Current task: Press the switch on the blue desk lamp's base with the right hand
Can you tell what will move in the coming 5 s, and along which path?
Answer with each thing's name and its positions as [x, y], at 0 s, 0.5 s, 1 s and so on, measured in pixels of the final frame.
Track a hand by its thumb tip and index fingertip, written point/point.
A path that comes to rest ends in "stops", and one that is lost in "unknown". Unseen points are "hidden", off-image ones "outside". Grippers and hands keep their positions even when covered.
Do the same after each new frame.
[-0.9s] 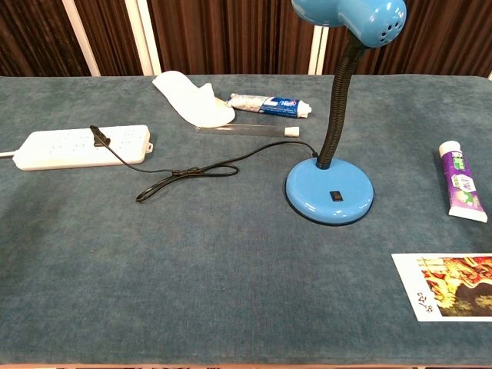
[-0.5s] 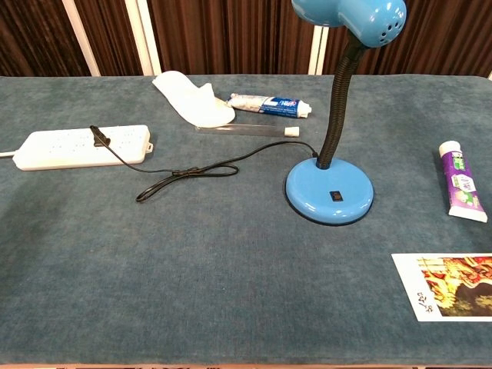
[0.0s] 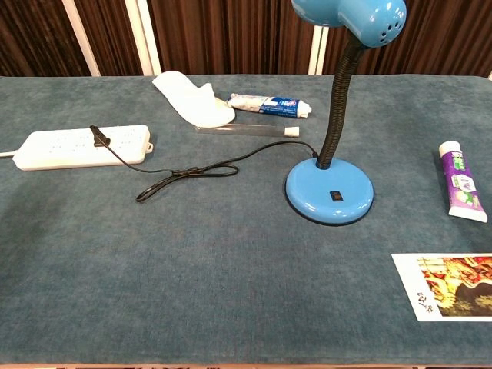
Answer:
right robot hand: outside outside [426, 221]/[391, 154] [379, 242]/[345, 181] [373, 247]/[338, 190] [369, 251]/[332, 196] [376, 258]/[334, 199] [384, 238]/[347, 176] [450, 193]/[435, 131] outside outside

